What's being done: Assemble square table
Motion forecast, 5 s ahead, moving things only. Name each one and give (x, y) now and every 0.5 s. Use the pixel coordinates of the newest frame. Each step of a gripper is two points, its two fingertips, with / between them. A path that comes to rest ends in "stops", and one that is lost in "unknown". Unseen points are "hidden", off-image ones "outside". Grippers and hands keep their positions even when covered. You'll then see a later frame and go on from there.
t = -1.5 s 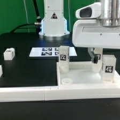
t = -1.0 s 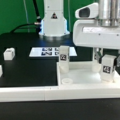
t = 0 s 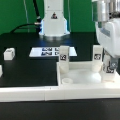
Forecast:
white table leg with marker tags: (109, 69) (109, 69) (109, 69) (108, 69) (107, 69) (107, 69) (108, 69) (108, 69) (108, 70) (107, 70) (107, 70)
gripper: (110, 63)/(113, 66) (101, 64)/(119, 68) (97, 64)/outside (103, 64)/(115, 65) (103, 64)/(112, 66) (109, 63)/(111, 67) (103, 61)/(118, 68) (99, 62)/outside (104, 64)/(117, 67) (105, 64)/(112, 67) (113, 64)/(112, 68)

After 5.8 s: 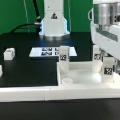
gripper: (106, 62)/(117, 70) (98, 63)/(119, 69) (98, 66)/(116, 69) (103, 66)/(111, 69) (103, 66)/(106, 70) (106, 66)/(104, 70) (106, 65)/(103, 71) (103, 51)/(102, 56) (101, 50)/(100, 56) (92, 49)/(93, 55) (74, 46)/(84, 49)

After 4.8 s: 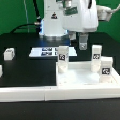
gripper: (75, 45)/(82, 48) (69, 47)/(85, 48) (33, 43)/(52, 43) (29, 44)/(50, 43) (19, 47)/(37, 46) (7, 50)/(25, 49) outside/(13, 50) outside/(12, 49) outside/(13, 49) (3, 52)/(18, 51) (3, 53)/(18, 52)

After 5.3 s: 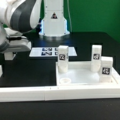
white table leg with marker tags: (10, 54) (9, 45) (8, 36) (6, 30) (2, 24) (9, 27) (29, 32) (31, 34) (49, 40) (65, 45) (69, 47)
gripper: (7, 53)/(13, 53) (7, 53)/(13, 53) (7, 35)/(15, 34) (3, 33)/(12, 32) outside/(6, 23) (6, 24)/(16, 24) (23, 29)/(34, 30) (35, 33)/(46, 34) (55, 40)/(66, 40) (60, 44)/(71, 45) (70, 46)/(82, 47)

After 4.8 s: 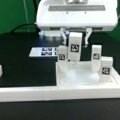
white table leg with marker tags: (75, 48) (60, 45) (53, 51) (60, 58) (67, 65) (67, 67) (67, 68) (67, 68) (67, 68) (67, 68) (66, 68)
gripper: (71, 46)/(82, 46) (59, 42)/(70, 43) (49, 49)/(60, 49) (58, 60)/(69, 60) (62, 62)/(72, 62) (61, 65)/(72, 65) (57, 65)/(76, 65) (55, 65)/(78, 65) (54, 64)/(77, 63) (53, 67)/(77, 64) (59, 66)/(71, 65)

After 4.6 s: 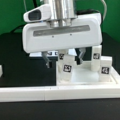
white table leg with marker tags: (105, 69) (106, 69) (107, 69) (108, 70) stops
gripper: (53, 67)/(77, 64) (60, 66)/(71, 65) (60, 66)/(68, 66) (66, 65)/(70, 68) (67, 64)/(76, 68) (62, 65)/(84, 66) (60, 67)/(83, 66) (63, 67)/(74, 67) (65, 66)/(74, 67) (69, 66)/(73, 69) (68, 65)/(78, 69)

